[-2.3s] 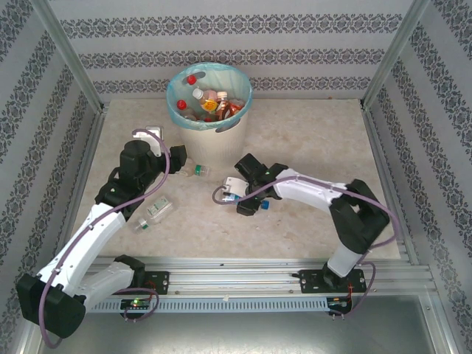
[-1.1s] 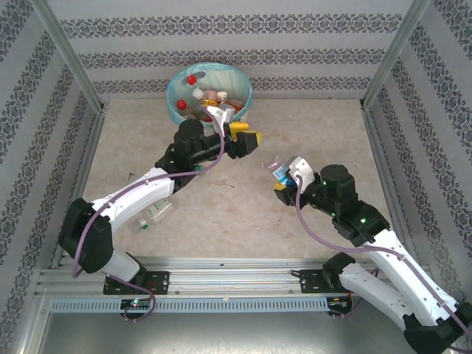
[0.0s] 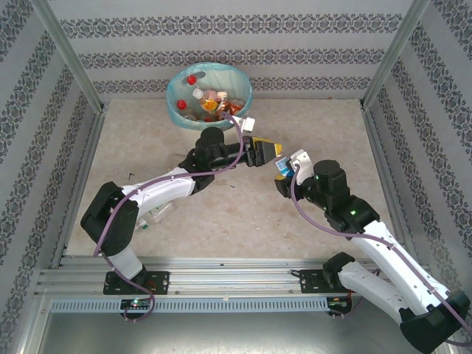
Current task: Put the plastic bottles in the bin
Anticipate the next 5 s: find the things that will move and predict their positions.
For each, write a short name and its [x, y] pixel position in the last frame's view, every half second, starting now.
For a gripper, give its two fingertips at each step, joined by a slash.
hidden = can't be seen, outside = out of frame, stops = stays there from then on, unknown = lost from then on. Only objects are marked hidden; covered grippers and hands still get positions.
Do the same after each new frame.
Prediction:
clear bottle with blue cap and label: [280, 162] [277, 157] [274, 153] [273, 150] [270, 138] [267, 125] [270, 124] [256, 102] [217, 80] [184, 87] [186, 97]
robot's left gripper: [272, 143]/[281, 147] [277, 147]/[285, 152] [278, 146]/[287, 151] [285, 143]/[291, 147] [285, 139]/[291, 142] [267, 110]/[273, 112] [269, 104]/[273, 105] [268, 94]/[275, 98] [198, 41]/[214, 48] [177, 72]/[191, 77] [176, 74]/[195, 82]
robot's right gripper: [278, 176]/[290, 168] [273, 169]/[286, 161] [268, 167]/[281, 159] [272, 163]/[285, 155] [273, 161]/[290, 152] [282, 153]/[304, 143] [290, 153]/[313, 143] [310, 151]/[333, 144] [309, 146]/[330, 141] [306, 143]/[326, 140] [306, 143]/[326, 140]

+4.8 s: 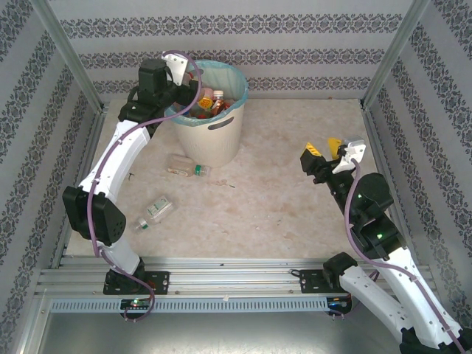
clear bottle with blue cap and label: [186, 97] [186, 99] [190, 98] [195, 105] [197, 107] stops
robot's left gripper: [175, 74]/[195, 82] [181, 77]/[194, 82] [184, 71]/[198, 76] [203, 100]/[213, 103] [200, 100]/[214, 104] [186, 82]/[209, 90] [152, 102]/[178, 108] [140, 162]/[165, 163] [106, 174]/[137, 169] [94, 172]/[123, 162] [99, 172]/[128, 162]
robot's right gripper: [307, 143]/[327, 140] [306, 143]/[326, 140] [307, 143]/[326, 140] [305, 145]/[324, 142] [301, 146]/[321, 143] [270, 142]/[289, 137] [221, 166]/[235, 152] [194, 206]/[203, 186] [162, 211]/[161, 189] [157, 214]/[154, 193] [167, 225]/[162, 206]

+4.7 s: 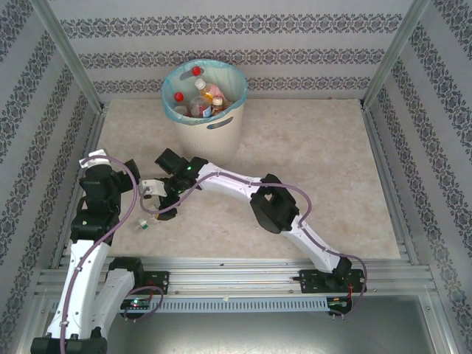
clear bottle with green and white label: [156, 212] [158, 212] [172, 216] [198, 204] [233, 182] [267, 160] [259, 155] [255, 153] [248, 130] [222, 78] [211, 82]
robot's left gripper: [97, 173]/[127, 163] [99, 172]/[129, 162] [96, 163]/[126, 154] [136, 134]/[157, 132] [193, 117]/[212, 122] [231, 123]/[242, 130] [248, 139]/[260, 147] [251, 136]/[258, 139] [248, 106]/[256, 110] [208, 55]/[219, 58] [192, 46]/[204, 49]
robot's right gripper: [157, 217]/[153, 197] [171, 224]/[167, 209] [183, 226]/[181, 212] [211, 230]/[214, 215] [248, 199]/[258, 184] [265, 180]/[278, 168] [256, 175]/[269, 164] [252, 178]/[264, 167] [257, 167]/[282, 152] [264, 158]/[290, 147] [233, 158]/[258, 142]

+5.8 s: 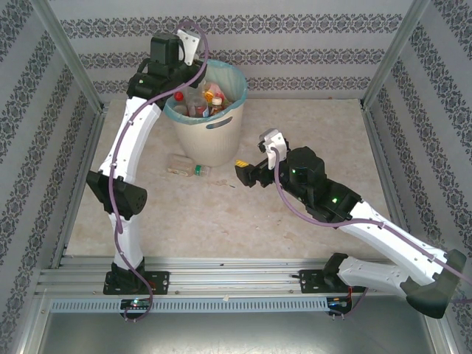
clear bottle with green and white label: [193, 89] [188, 90] [190, 94] [194, 99] [193, 99] [192, 98] [191, 97] stops
robot's left gripper: [189, 61]/[200, 65] [176, 64]/[187, 68] [183, 64]/[194, 67] [186, 76]/[196, 79] [186, 78]/[196, 80] [170, 57]/[186, 60] [183, 84]/[185, 85] [153, 72]/[154, 72] [168, 89]/[168, 89] [152, 83]/[155, 83] [148, 158]/[161, 156]
robot's right gripper: [238, 161]/[263, 144] [238, 164]/[263, 148] [237, 165]/[262, 148] [238, 165]/[263, 149] [238, 167]/[262, 152] [237, 168]/[261, 152] [236, 169]/[259, 154] [235, 169]/[258, 155] [235, 169]/[258, 155] [220, 171]/[240, 152] [196, 179]/[208, 161]

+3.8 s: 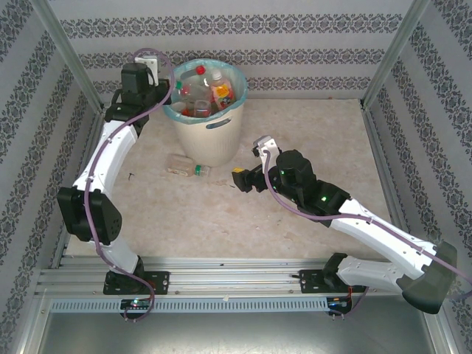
clear square bottle with green neck band: [187, 167] [187, 167] [187, 167] [186, 167] [185, 168] [185, 171] [193, 180] [213, 168] [219, 161] [219, 158] [216, 136]
robot's left gripper: [163, 84]/[164, 84] [165, 89]/[165, 89] [141, 129]/[154, 127] [150, 160]/[163, 157] [149, 158]/[162, 155] [147, 157]/[161, 154] [140, 143]/[162, 142] [175, 120]/[190, 133] [207, 128]/[207, 152] [219, 139]/[215, 156] [219, 131]/[215, 148]
robot's right gripper: [235, 169]/[258, 155] [233, 170]/[255, 155] [200, 174]/[212, 155] [196, 181]/[209, 164] [194, 181]/[206, 166] [198, 181]/[204, 174] [206, 200]/[211, 192] [227, 192]/[231, 181] [235, 187]/[239, 175] [234, 187]/[237, 175] [241, 188]/[250, 165]

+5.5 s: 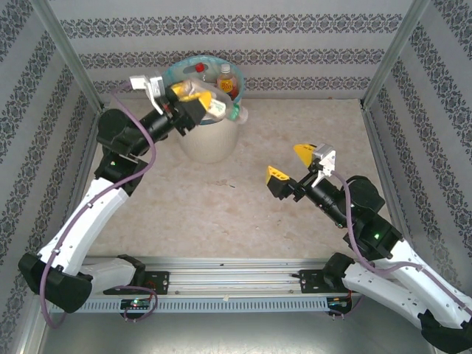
clear square bottle with green neck band: [211, 101] [209, 83] [206, 85] [208, 89] [210, 92] [210, 95] stops
robot's left gripper: [200, 85]/[208, 93] [200, 63]/[215, 66] [203, 81]/[218, 86] [204, 87]/[218, 91] [199, 67]/[213, 70] [215, 89]/[215, 89] [197, 75]/[210, 78] [136, 164]/[158, 160] [130, 169]/[154, 166] [133, 171]/[158, 169] [138, 164]/[162, 163]
robot's right gripper: [268, 167]/[292, 148] [266, 163]/[293, 149] [264, 162]/[291, 149] [264, 163]/[292, 150] [258, 163]/[285, 152] [262, 162]/[290, 152] [263, 141]/[292, 132] [308, 145]/[335, 146] [313, 168]/[338, 170] [302, 159]/[325, 158] [307, 158]/[332, 159]

